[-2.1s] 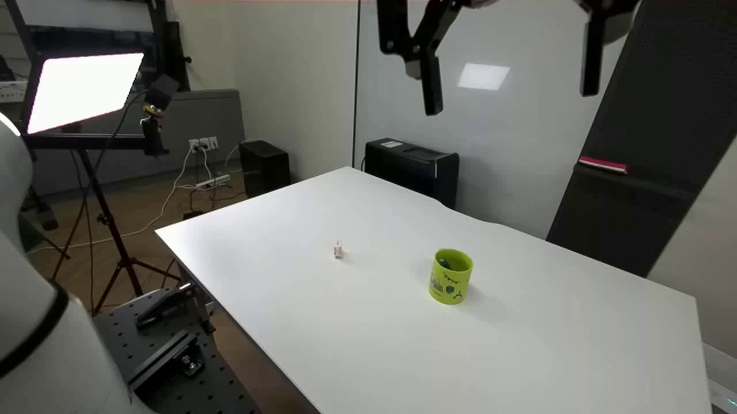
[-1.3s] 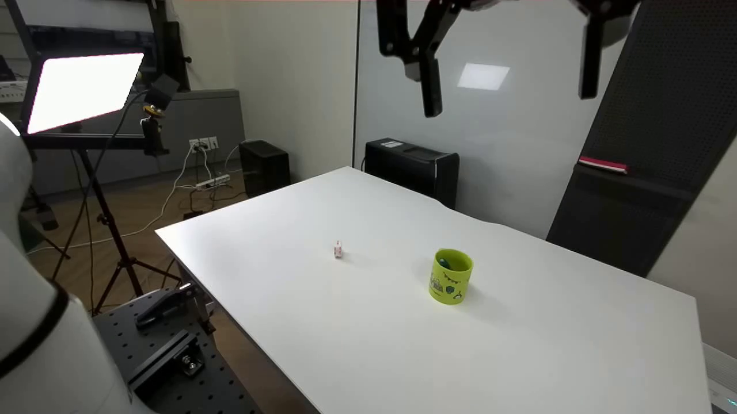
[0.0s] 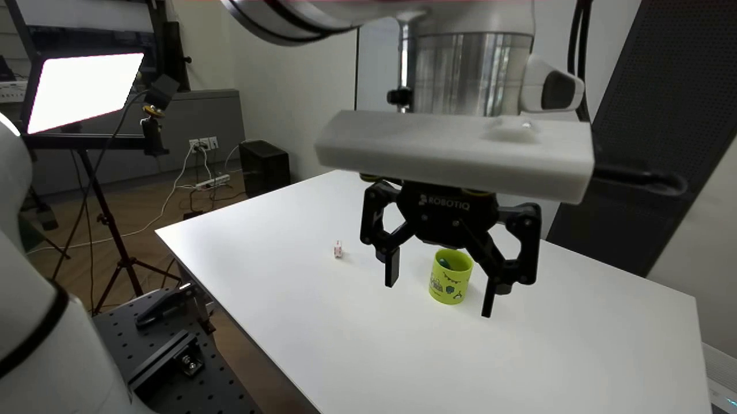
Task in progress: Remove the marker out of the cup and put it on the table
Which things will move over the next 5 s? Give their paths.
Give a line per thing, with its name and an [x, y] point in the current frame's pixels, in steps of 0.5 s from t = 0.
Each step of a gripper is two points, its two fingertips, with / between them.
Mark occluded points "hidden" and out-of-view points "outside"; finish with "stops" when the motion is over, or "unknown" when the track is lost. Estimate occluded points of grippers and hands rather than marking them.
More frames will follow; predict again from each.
gripper: [484, 307]/[398, 282] [507, 342]/[430, 314] [523, 337]/[456, 312] [524, 320]/[462, 298] [516, 316]/[457, 293] [516, 316]/[457, 294] [515, 313]/[456, 296] [495, 306]/[443, 296] [500, 301]/[450, 293] [494, 285]/[447, 278] [487, 276]/[441, 271]

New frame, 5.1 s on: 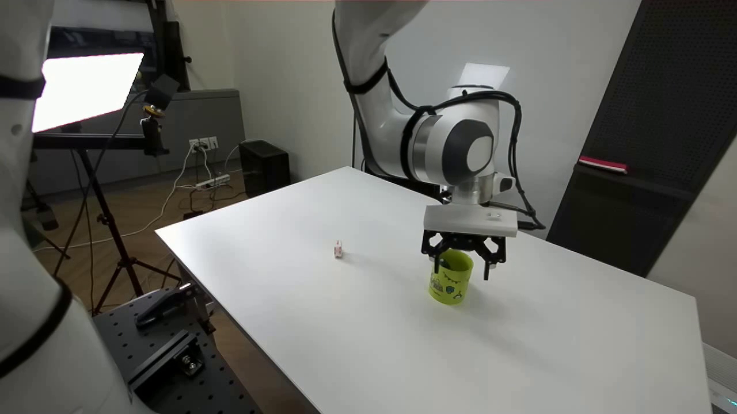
green patterned cup: [450, 277] [450, 277] [450, 277] [451, 277] [451, 277] [453, 277] [456, 277] [460, 277] [465, 277] [471, 276] [476, 276]
green-capped marker: [448, 274] [448, 274] [448, 274] [448, 274] [448, 274] [451, 274] [455, 273] [459, 273] [466, 270] [478, 263] [486, 252]
gripper: [484, 276]/[439, 271] [479, 276]/[436, 272] [478, 269]/[436, 266] [481, 266]/[439, 265] [483, 267]/[441, 266] [483, 266]/[441, 266] [471, 268]/[449, 269] [466, 270]/[457, 270] [470, 269]/[461, 269] [485, 258]/[475, 258] [486, 245]/[476, 244]

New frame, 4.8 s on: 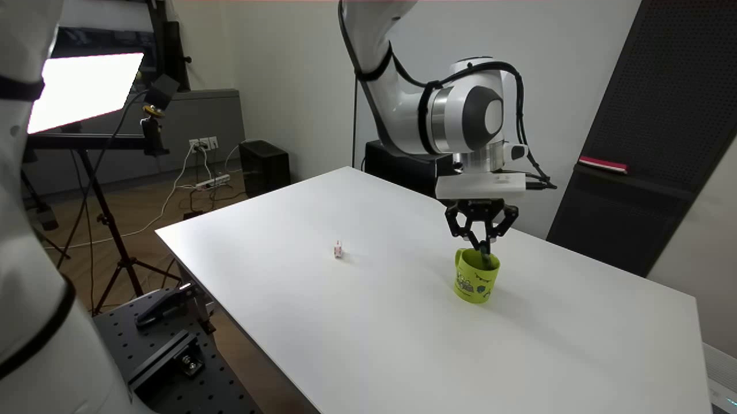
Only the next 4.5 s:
green-capped marker: [485, 259] [488, 242] [485, 227] [453, 238] [421, 249] [405, 262] [399, 279] stops
gripper: [487, 251]/[478, 251] [492, 235]/[483, 233] [492, 220]/[482, 218] [460, 223]/[451, 222] [421, 250]/[413, 250] [409, 269]/[402, 269] [401, 297]/[393, 296] [416, 301]/[391, 296] [437, 280]/[398, 270] [429, 252]/[394, 236]

